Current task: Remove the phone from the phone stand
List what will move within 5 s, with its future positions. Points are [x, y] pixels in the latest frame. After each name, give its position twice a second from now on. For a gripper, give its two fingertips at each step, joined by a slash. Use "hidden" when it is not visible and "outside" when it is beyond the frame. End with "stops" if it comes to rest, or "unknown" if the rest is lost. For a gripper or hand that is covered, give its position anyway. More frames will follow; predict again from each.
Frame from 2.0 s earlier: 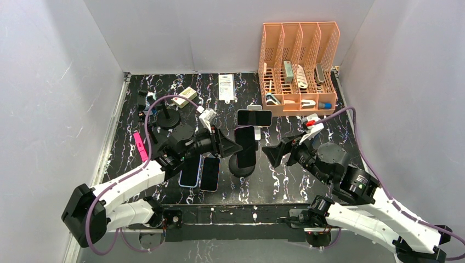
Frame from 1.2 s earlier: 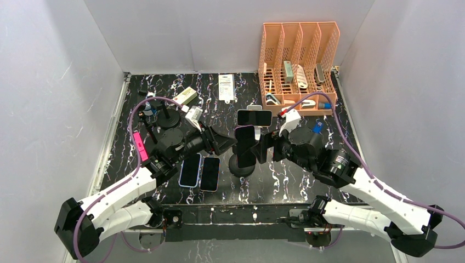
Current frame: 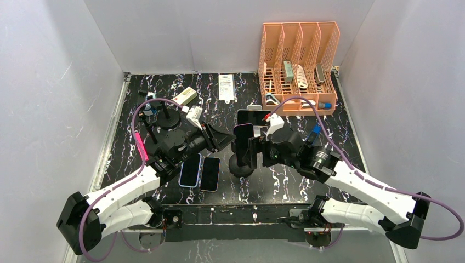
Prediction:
robot's left gripper: [232, 134]/[235, 135] [228, 136]/[236, 137] [227, 136]/[236, 137] [227, 136]/[236, 137] [227, 136]/[236, 137] [227, 136]/[236, 137] [226, 137]/[236, 139] [232, 142]/[240, 149] [236, 146]/[240, 152] stops
robot's right gripper: [243, 159]/[262, 152] [239, 164]/[258, 156] [235, 164]/[256, 156] [235, 160]/[256, 155] [233, 157]/[254, 152] [232, 158]/[253, 153] [236, 159]/[253, 154] [236, 162]/[253, 156] [236, 164]/[253, 157] [235, 164]/[254, 157] [234, 162]/[253, 152]

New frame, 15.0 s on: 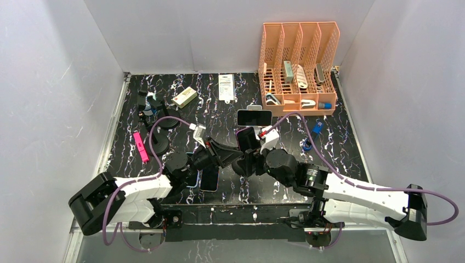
black phone with purple edge: [249, 145] [249, 144] [249, 142] [249, 140] [250, 140] [251, 142] [252, 145] [250, 146] [246, 146] [242, 146] [236, 139]
robot's left gripper: [241, 150]/[242, 151] [240, 150]/[241, 152] [240, 148]/[241, 149] [240, 145]/[242, 145] [242, 144]/[245, 145] [242, 145]/[244, 146] [242, 148]/[244, 150] [243, 146]/[244, 147] [237, 148]/[244, 151] [214, 136]/[222, 139] [221, 134]/[229, 136]
robot's right gripper: [240, 160]/[255, 153] [241, 161]/[255, 155] [241, 159]/[255, 153] [241, 158]/[261, 149] [242, 156]/[262, 148] [242, 155]/[259, 149] [244, 160]/[259, 154] [243, 165]/[257, 157] [238, 170]/[249, 159] [235, 169]/[246, 158] [227, 159]/[240, 149]

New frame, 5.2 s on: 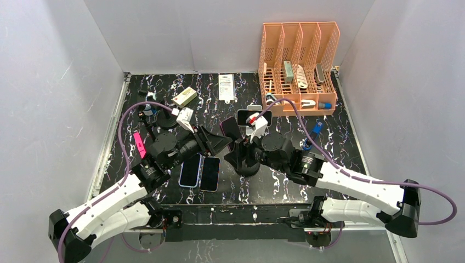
black phone with purple edge: [233, 135] [229, 136] [220, 140] [220, 152] [220, 164] [223, 171] [229, 173] stops
robot's left gripper: [225, 137]/[231, 138] [231, 137]/[232, 137] [220, 139]/[221, 139] [210, 146]/[212, 146] [217, 163]/[219, 163] [224, 171]/[225, 171] [231, 170]/[233, 170] [230, 170]/[235, 169] [222, 172]/[231, 171] [221, 172]/[230, 171] [224, 152]/[235, 153]
robot's right gripper: [225, 155]/[239, 147] [222, 155]/[236, 147] [221, 158]/[236, 145] [238, 155]/[252, 141] [253, 152]/[270, 144] [254, 153]/[271, 146] stops

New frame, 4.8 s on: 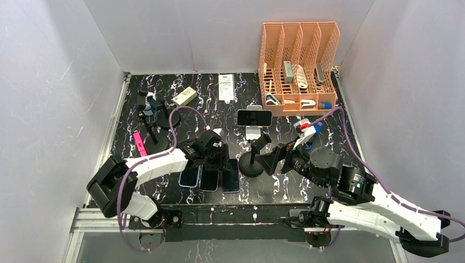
robot's left gripper: [221, 169]/[231, 168] [214, 134]/[229, 141] [234, 131]/[246, 141] [243, 138]/[253, 151] [240, 149]/[248, 162] [247, 139]/[255, 157] [252, 138]/[259, 157] [255, 139]/[260, 153] stops
robot's right gripper: [255, 156]/[271, 149] [258, 155]/[276, 147] [262, 155]/[279, 147] [265, 154]/[282, 146] stops

